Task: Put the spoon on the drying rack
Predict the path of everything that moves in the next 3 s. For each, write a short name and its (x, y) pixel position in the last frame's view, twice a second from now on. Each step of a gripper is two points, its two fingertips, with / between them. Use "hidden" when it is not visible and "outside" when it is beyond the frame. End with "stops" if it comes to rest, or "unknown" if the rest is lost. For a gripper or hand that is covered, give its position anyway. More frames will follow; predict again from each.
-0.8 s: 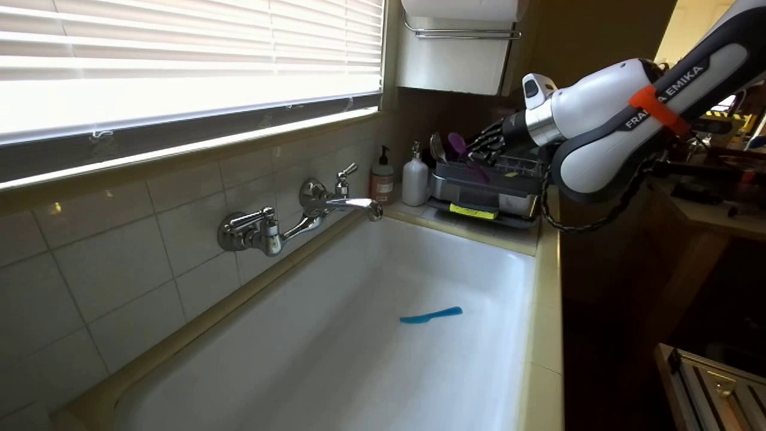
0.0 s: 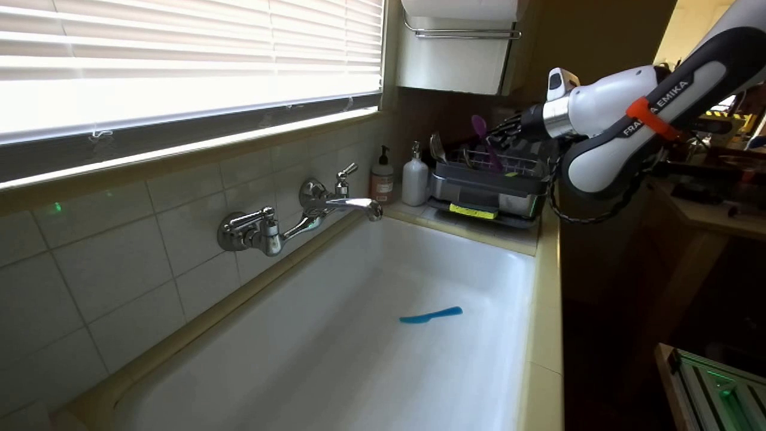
purple plastic spoon: (487, 142) (485, 144) (482, 151) (477, 160) (477, 162) stops
gripper: (485, 137)/(481, 141) (481, 140)/(477, 143) (485, 139)/(481, 142) (479, 145)/(475, 149) (477, 146)/(468, 153) (480, 156)/(467, 174) (491, 198)/(479, 219)

